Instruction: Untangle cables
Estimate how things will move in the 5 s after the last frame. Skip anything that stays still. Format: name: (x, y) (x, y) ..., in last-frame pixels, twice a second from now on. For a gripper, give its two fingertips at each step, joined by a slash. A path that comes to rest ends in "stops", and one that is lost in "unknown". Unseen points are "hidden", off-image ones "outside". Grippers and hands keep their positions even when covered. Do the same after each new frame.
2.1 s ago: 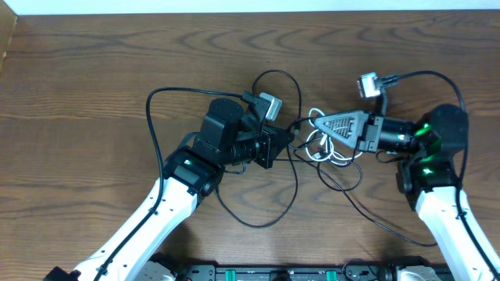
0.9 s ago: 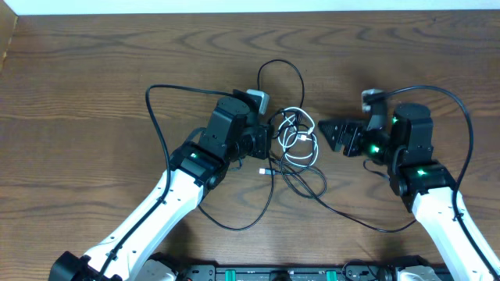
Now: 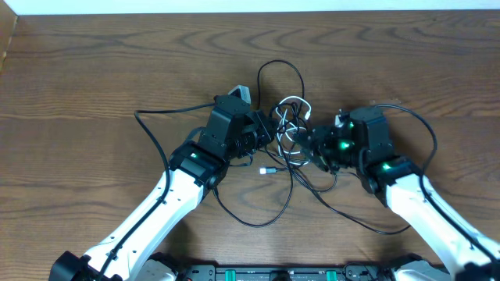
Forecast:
white cable: (291, 130) (285, 131) (286, 135) (277, 125) (268, 123) (273, 128) (272, 129) (272, 131) (280, 139) (315, 130) (344, 118)
black cable with small plug: (320, 176) (316, 174) (316, 173) (302, 157) (299, 153) (298, 155) (296, 156) (296, 156) (296, 157) (303, 149) (303, 144)
black USB cable: (270, 148) (270, 146) (268, 145) (249, 127) (245, 123) (253, 126) (255, 126) (255, 126) (255, 126) (246, 132) (239, 136)
robot's left gripper: (277, 122)/(278, 121) (279, 123)/(280, 122) (278, 113)/(279, 113) (245, 86)/(245, 85) (239, 84)/(240, 84) (253, 90)/(254, 89) (253, 90)/(254, 89) (254, 90)/(254, 89) (253, 90)/(254, 89) (242, 102)/(243, 101) (216, 112)/(218, 111)
robot's right gripper: (294, 134)/(300, 146) (279, 138)/(279, 138) (284, 164)/(284, 164) (342, 171)/(342, 171) (384, 148)/(389, 151) (319, 139)/(337, 154) (276, 139)/(287, 155) (272, 154)/(272, 154) (294, 159)/(294, 159) (385, 144)/(385, 144) (490, 109)/(490, 109)

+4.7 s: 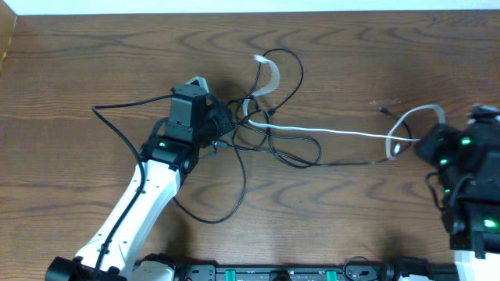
white cable: (332, 124) (352, 114) (297, 121) (261, 114) (271, 108) (277, 113) (283, 116) (289, 118) (295, 121) (297, 125) (299, 128)
black cable with small plug: (306, 144) (302, 144) (285, 146) (291, 147) (302, 143) (309, 145) stops
black USB cable: (241, 135) (237, 137) (230, 137) (237, 133) (259, 128) (262, 129) (261, 130) stops
robot's left gripper: (231, 110)/(232, 109) (212, 111)/(214, 111) (193, 115)/(195, 115) (218, 107)/(219, 106) (254, 95)/(255, 95) (263, 98)/(264, 98) (262, 99)/(263, 98) (262, 99)/(263, 99) (254, 108)/(256, 106) (234, 101)/(248, 86) (220, 129)/(241, 106)
robot's right gripper: (431, 129)/(431, 129) outside outside outside (351, 86)/(360, 91) (299, 96)/(310, 103) (280, 98)/(292, 107) (270, 104)/(270, 104) (319, 111)/(319, 111) (352, 113)/(352, 113) (305, 121)/(320, 122)

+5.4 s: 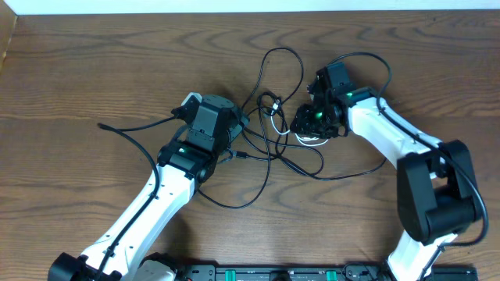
white cable: (301, 131) (301, 131) (298, 135) (305, 130) (317, 120) (329, 110) (367, 88) hidden hidden hidden hidden
robot's left gripper: (219, 131)/(240, 108) (219, 131)/(240, 108) (219, 131)/(240, 108) (219, 132)/(240, 109) (219, 132)/(240, 109) (219, 132)/(240, 109) (219, 132)/(240, 109) (218, 132)/(240, 110) (217, 135)/(239, 112) (215, 137)/(240, 111) (213, 142)/(238, 117)
robot's right gripper: (292, 127)/(305, 130) (289, 121)/(296, 124) (294, 143)/(294, 143) (312, 126)/(331, 133) (320, 120)/(345, 132) (330, 128)/(330, 128) (402, 82)/(402, 82) outside outside outside outside

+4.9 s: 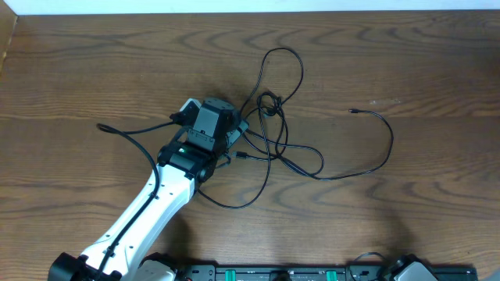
black cable with small plug: (310, 148) (310, 148) (310, 148) (310, 148) (310, 148) (310, 148) (310, 148) (310, 148) (307, 143) (303, 137) (298, 131)
black USB cable: (257, 130) (257, 130) (257, 130) (257, 130) (257, 130) (257, 130) (257, 130) (257, 130) (256, 126) (255, 121) (254, 116)
robot's left gripper: (214, 141)/(239, 115) (211, 147)/(237, 121) (211, 148)/(237, 123) (215, 142)/(246, 124) (242, 125)/(277, 125) (246, 107)/(281, 111) (240, 101)/(267, 105) (248, 103)/(272, 108) (259, 105)/(266, 106) (263, 84)/(264, 84) (245, 86)/(246, 86)
robot's right gripper: outside (495, 103)/outside (476, 120)/(496, 154) (476, 131)/outside (476, 132)/(498, 170) (474, 134)/(496, 172) (471, 137)/(492, 175) (469, 139)/(490, 178) (463, 144)/(483, 184) (463, 146)/(484, 185) (445, 139)/(467, 169)

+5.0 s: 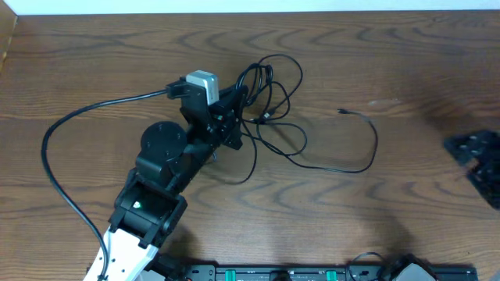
black cable with small plug: (298, 131) (296, 129) (287, 131) (252, 159) (253, 157) (253, 149) (254, 142) (263, 132) (286, 117) (280, 140) (275, 158)
black USB cable: (254, 116) (257, 116) (259, 115) (234, 144) (234, 142) (232, 143) (230, 144) (234, 146) (246, 149) (232, 166) (230, 175)
robot's left gripper: (245, 86)/(246, 86) (248, 87)/(249, 88) (226, 124)/(228, 126) (197, 118)/(199, 120) (194, 115)/(196, 116) (192, 115)/(194, 116) (193, 115)/(195, 116) (183, 117)/(185, 118) (160, 135)/(162, 135) (105, 142)/(107, 141) (194, 130)/(196, 131)
robot's right gripper: (445, 139)/(467, 169) (368, 144)/(394, 136) (370, 135)/(398, 133) (352, 129)/(378, 131) (305, 142)/(328, 139) (258, 163)/(273, 167) (272, 180)/(272, 180) (372, 121)/(372, 121) (443, 72)/(443, 72) (464, 75)/(464, 75) (379, 101)/(395, 105)

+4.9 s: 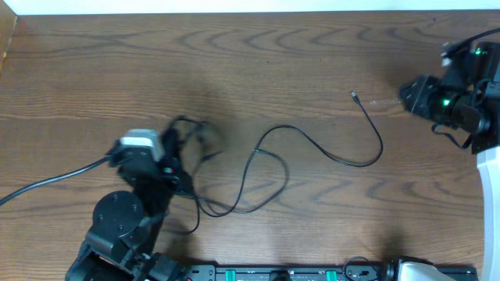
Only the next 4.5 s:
black cable with small plug: (275, 158) (282, 155) (283, 144) (280, 138) (281, 137) (281, 137) (281, 137) (279, 139) (270, 146) (287, 145)
black USB cable: (221, 180) (250, 164) (252, 156) (244, 152) (237, 150) (237, 150) (237, 150) (237, 146) (243, 132) (262, 100)
robot's left gripper: (177, 130)/(179, 130) (227, 117)/(229, 118) (217, 90)/(218, 91) (207, 86)/(209, 86) (208, 88)/(209, 88) (206, 87)/(208, 88) (206, 87)/(208, 88) (206, 88)/(208, 88) (204, 99)/(206, 99) (151, 104)/(153, 103)
robot's right gripper: (398, 92)/(412, 97) (327, 129)/(339, 116) (286, 144)/(293, 134) (279, 141)/(295, 136) (280, 173)/(298, 161) (272, 194)/(286, 179) (263, 194)/(273, 182) (270, 183)/(270, 183) (355, 125)/(355, 125) (465, 108)/(465, 108)

